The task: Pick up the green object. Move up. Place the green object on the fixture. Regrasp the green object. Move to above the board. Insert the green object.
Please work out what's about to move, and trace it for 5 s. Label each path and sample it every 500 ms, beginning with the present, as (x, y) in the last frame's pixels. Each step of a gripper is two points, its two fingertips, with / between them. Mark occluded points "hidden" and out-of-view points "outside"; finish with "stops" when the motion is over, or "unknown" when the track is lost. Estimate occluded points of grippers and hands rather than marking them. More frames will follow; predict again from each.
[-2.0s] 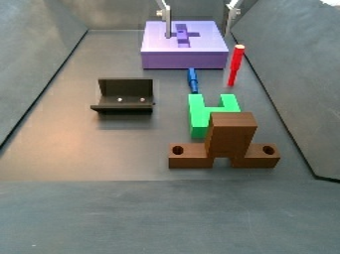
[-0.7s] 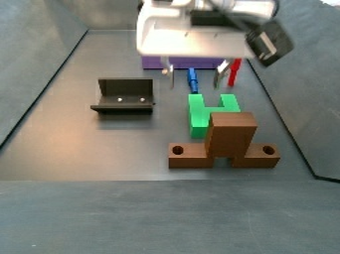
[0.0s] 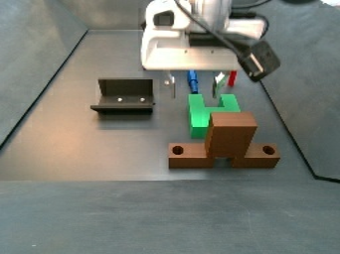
green U-shaped block: (215, 116) (214, 116) (214, 115) (213, 116) (212, 116) (212, 110) (208, 97) (193, 82) (178, 67) (153, 66) (139, 65)
gripper: (173, 95)/(210, 96) (174, 101)/(211, 102) (182, 105)/(205, 105) (182, 103)/(199, 103) (183, 106)/(199, 106) (180, 104)/(197, 104) (181, 85)/(200, 85) (171, 75)/(189, 75) (150, 54)/(168, 54) (127, 48)/(145, 52) (111, 40)/(130, 43)

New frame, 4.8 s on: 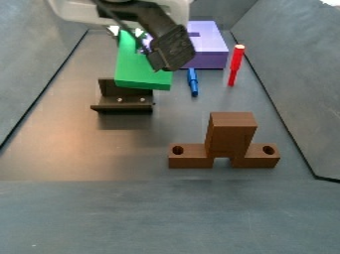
green U-shaped block: (144, 62) (132, 69) (126, 77) (127, 83) stops
gripper: (118, 43)/(137, 45) (102, 43)/(121, 46) (96, 53)/(115, 56) (102, 64)/(120, 66) (86, 53)/(127, 57) (84, 50)/(126, 55) (80, 51)/(123, 54) (72, 46)/(115, 49) (72, 43)/(114, 45) (78, 62)/(118, 62) (80, 64)/(120, 64)

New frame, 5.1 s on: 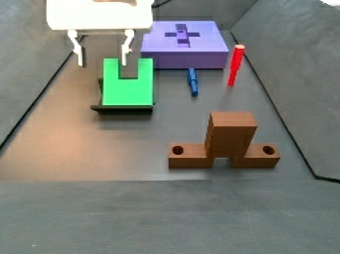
green U-shaped block: (128, 83) (128, 83) (127, 82) (127, 82) (129, 82) (125, 56) hidden hidden hidden hidden hidden
gripper: (83, 66)/(123, 66) (91, 75)/(128, 74) (103, 77)/(120, 76) (103, 76)/(120, 76) (103, 77)/(120, 77) (97, 52)/(116, 51) outside outside outside outside outside

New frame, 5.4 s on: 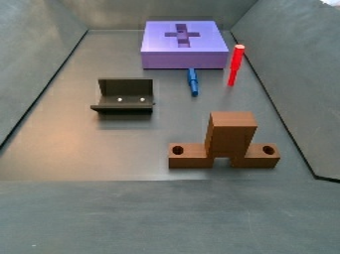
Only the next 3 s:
green U-shaped block: hidden hidden hidden (185, 9) (186, 17) (186, 19) (185, 22)
gripper: outside outside outside outside/(177, 1) (166, 10)/(179, 10) (164, 11)/(177, 11) (164, 22)/(176, 22)

